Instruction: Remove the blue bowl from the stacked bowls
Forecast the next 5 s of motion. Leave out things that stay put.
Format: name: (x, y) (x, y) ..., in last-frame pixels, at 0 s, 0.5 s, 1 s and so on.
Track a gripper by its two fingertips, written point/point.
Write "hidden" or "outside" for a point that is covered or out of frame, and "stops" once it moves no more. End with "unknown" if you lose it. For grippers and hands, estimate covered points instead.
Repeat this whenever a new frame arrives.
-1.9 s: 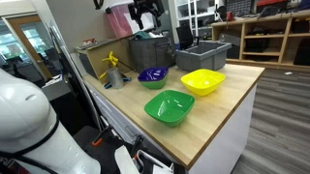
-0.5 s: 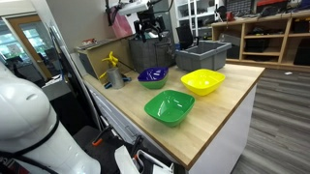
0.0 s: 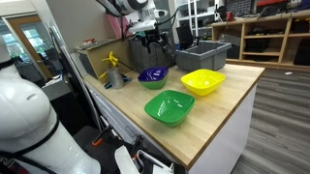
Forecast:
blue bowl: (153, 76) (153, 76) (153, 76) (153, 76) (152, 76) (148, 76) (144, 76) (135, 76) (129, 71) (131, 71) (132, 66)
red bowl: hidden hidden hidden hidden (152, 79) (149, 79) (144, 78) (136, 79) (133, 76) stops
light green bowl: (154, 81) (154, 81) (154, 81) (154, 81) (152, 81) (149, 81) (145, 81) (137, 81) (133, 80) stops
gripper: (164, 52)/(151, 53) (167, 60)/(155, 60) (168, 68)/(156, 67) (168, 75)/(157, 74) (163, 80)/(159, 79) (159, 77)/(158, 77) (157, 73)/(156, 73) (148, 76)/(147, 75) (142, 70)/(142, 70) (143, 68)/(142, 67) (143, 64)/(142, 64)

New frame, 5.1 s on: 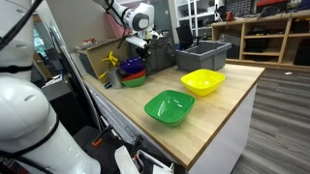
blue bowl: (132, 66) (136, 58) (145, 57) (154, 62) (163, 66) (169, 67) (168, 67) (164, 69) (166, 75) stops
gripper: (143, 63)/(142, 62) (147, 53)/(146, 53) (157, 50)/(156, 50) (168, 55)/(167, 55) (174, 60)/(174, 60) (177, 64)/(176, 63) (173, 65)/(173, 65) (168, 66)/(168, 66) (171, 64)/(167, 62) (165, 58)/(156, 55) (158, 48)/(147, 48)

